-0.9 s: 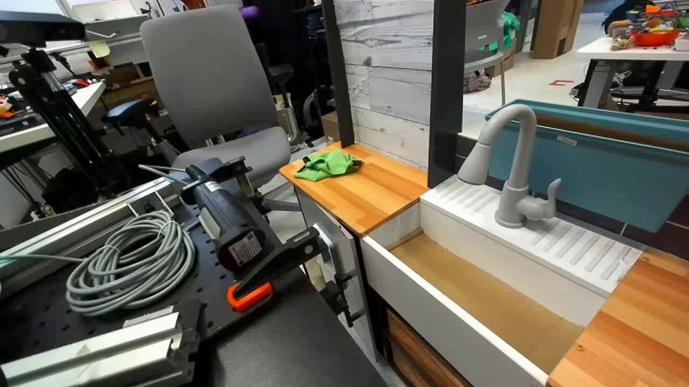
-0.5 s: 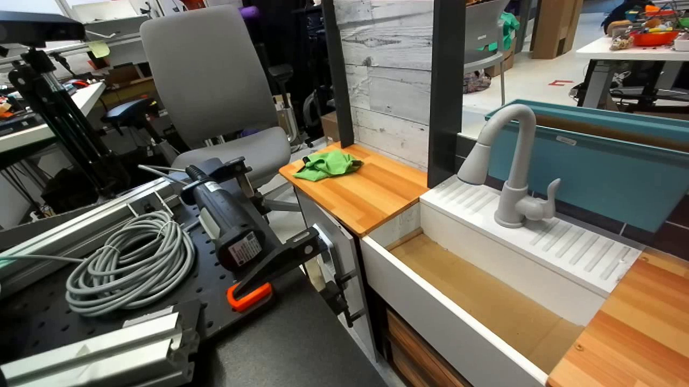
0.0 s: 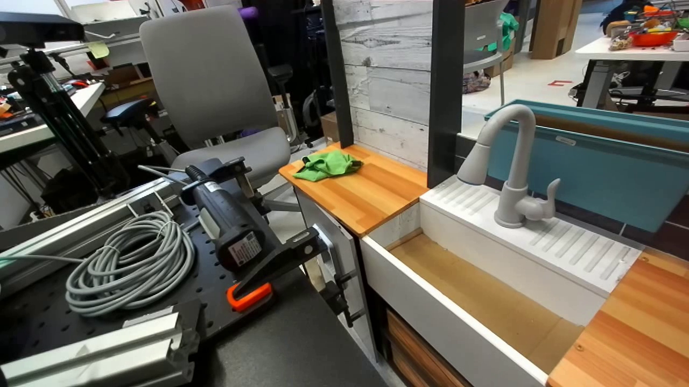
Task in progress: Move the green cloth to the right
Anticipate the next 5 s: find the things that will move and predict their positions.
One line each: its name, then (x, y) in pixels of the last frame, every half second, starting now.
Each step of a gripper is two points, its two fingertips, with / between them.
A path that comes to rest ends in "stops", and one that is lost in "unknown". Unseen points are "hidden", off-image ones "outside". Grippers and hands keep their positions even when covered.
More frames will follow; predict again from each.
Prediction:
green cloth: (327, 166) (327, 166) (327, 166) (327, 166) (327, 166) (327, 166) (327, 166) (328, 166) (331, 168) (346, 174) (364, 182)
gripper: outside (265, 68)/(244, 63) (273, 74)/(253, 69) (285, 90)/(270, 83) (299, 121)/(286, 114) (316, 135)/(301, 128) (323, 147)/(309, 138) (327, 160)/(313, 149) (334, 168)/(321, 157) (348, 174)/(335, 161) (370, 188)/(358, 172)

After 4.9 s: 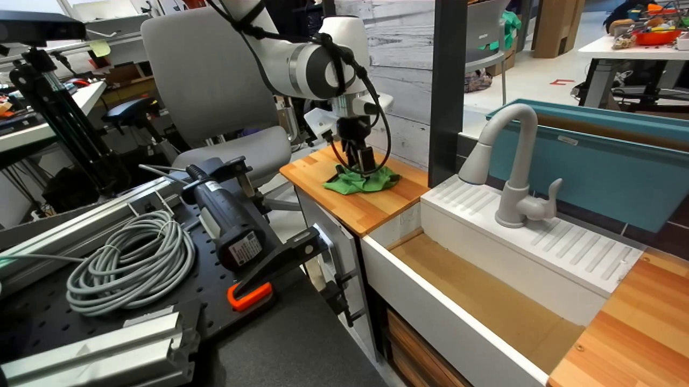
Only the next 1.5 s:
green cloth: (361, 180) (374, 189) stops
gripper: (365, 184)/(353, 169) (376, 196)/(366, 178) (373, 184)/(364, 163) (355, 153)/(345, 133)

